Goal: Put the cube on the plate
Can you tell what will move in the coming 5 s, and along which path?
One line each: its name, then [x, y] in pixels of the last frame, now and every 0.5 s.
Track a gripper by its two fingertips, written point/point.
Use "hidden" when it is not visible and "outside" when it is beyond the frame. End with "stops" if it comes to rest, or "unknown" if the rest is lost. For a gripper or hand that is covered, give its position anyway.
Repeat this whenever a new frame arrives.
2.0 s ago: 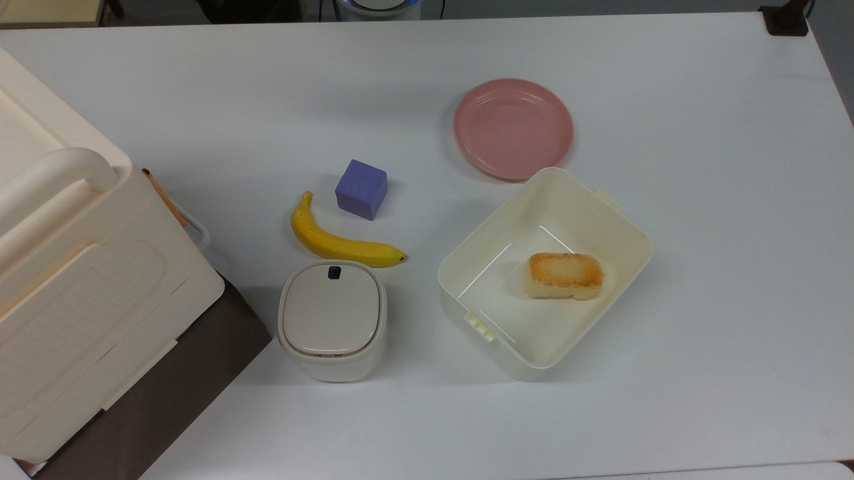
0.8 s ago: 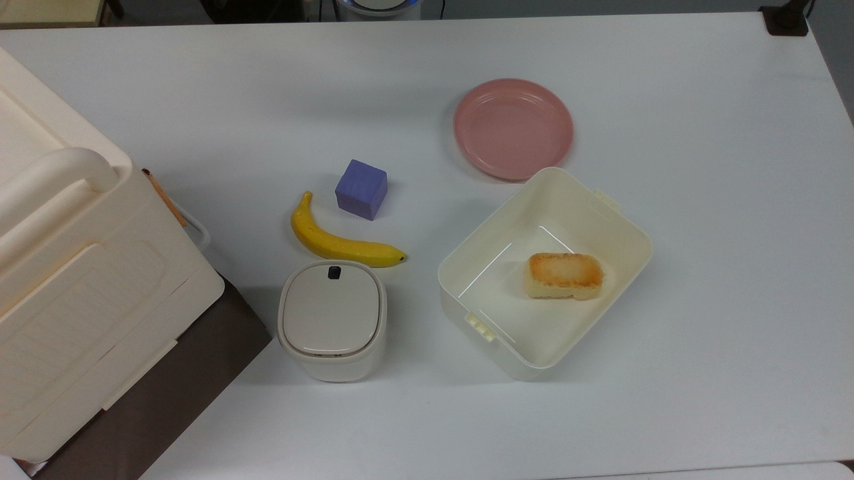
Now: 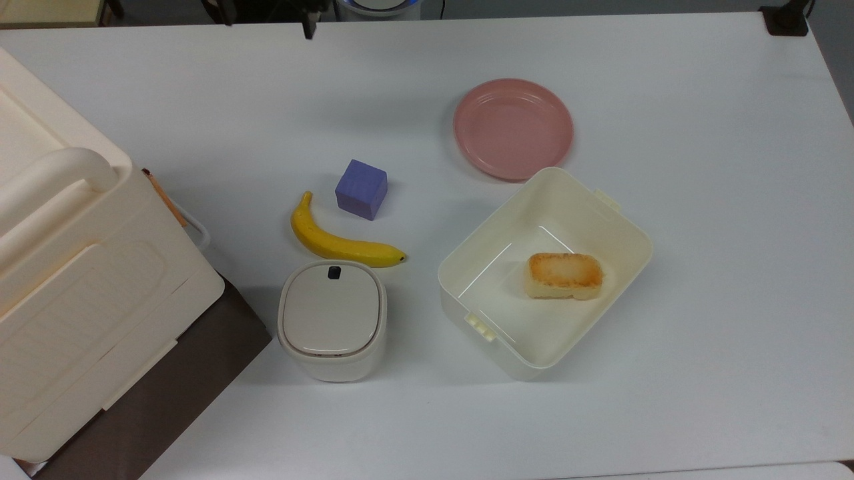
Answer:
purple cube: [362, 189] [362, 189] [362, 189] [362, 189] [362, 191] [359, 191] [361, 193] [423, 155] [478, 124] [504, 111] [515, 125]
robot gripper: [228, 25]/[308, 39] [292, 86]/[366, 92] [327, 134]/[395, 139] [334, 157]/[396, 168] [335, 167]/[394, 181] [341, 176]/[383, 188] [344, 179]/[383, 191] [405, 143]/[445, 148] [459, 113]/[502, 117] [482, 100]/[526, 101] [474, 96]/[530, 99]

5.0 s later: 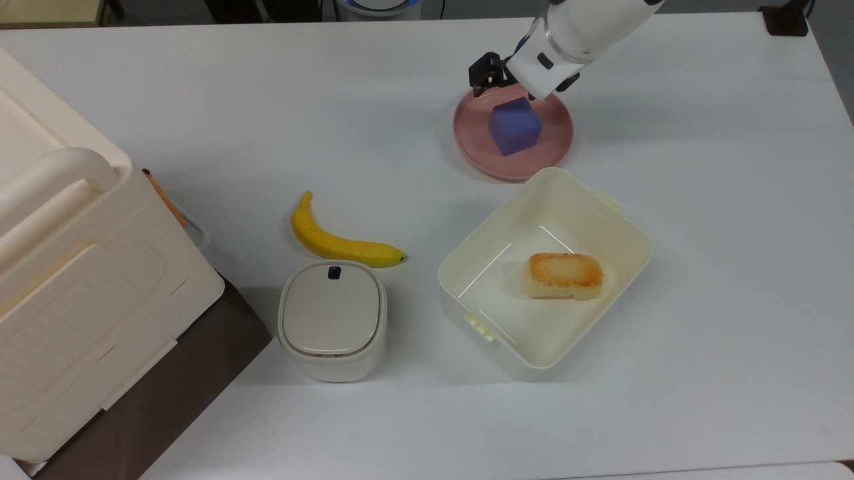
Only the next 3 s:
robot gripper: [476, 96]/[531, 99] [422, 85]/[489, 98] [331, 48]/[408, 67] outside outside outside [240, 13]/[319, 29]

